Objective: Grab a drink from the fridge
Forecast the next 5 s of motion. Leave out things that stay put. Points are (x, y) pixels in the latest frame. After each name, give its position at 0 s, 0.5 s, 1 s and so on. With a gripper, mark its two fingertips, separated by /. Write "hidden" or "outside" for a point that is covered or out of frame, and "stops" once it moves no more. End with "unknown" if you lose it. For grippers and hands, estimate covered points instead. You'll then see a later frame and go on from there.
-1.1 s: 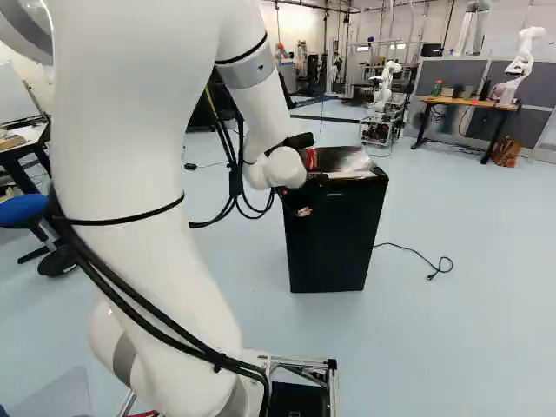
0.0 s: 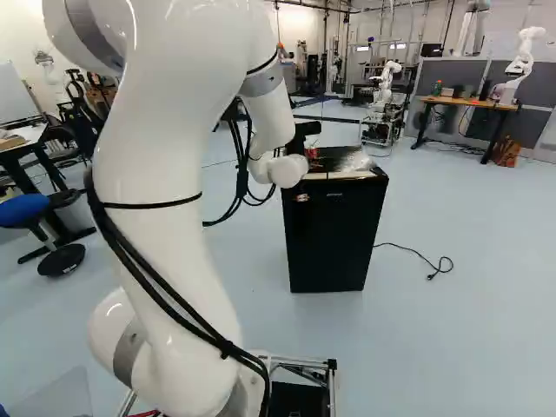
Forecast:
red soda can: (310, 158) (310, 158) (310, 158) (310, 158) (309, 153) (308, 145) (306, 142) (303, 143) (295, 145) (283, 154) (270, 166)
robot's right gripper: (294, 160)/(326, 158) (295, 158)/(325, 157) (296, 159)/(325, 158) (301, 159)/(320, 158) (306, 154)/(316, 154) (306, 147)/(316, 146) (305, 144)/(316, 143) (301, 145)/(312, 144) (293, 148)/(305, 147) (281, 155)/(293, 155) (268, 169)/(281, 169)

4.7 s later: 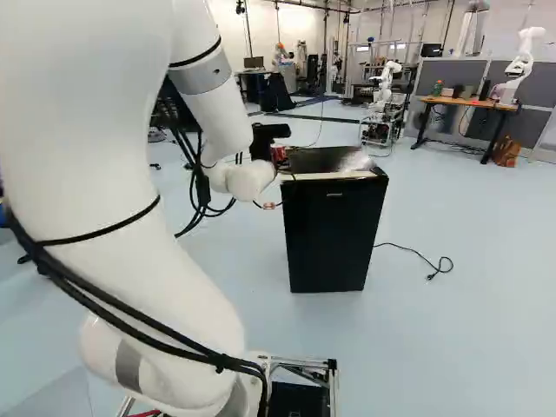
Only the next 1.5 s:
red soda can: (278, 158) (265, 171) (258, 185) (255, 191)
robot's right gripper: (276, 160)/(288, 160) (265, 175)/(278, 175) (258, 187)/(271, 187) (254, 195)/(268, 195)

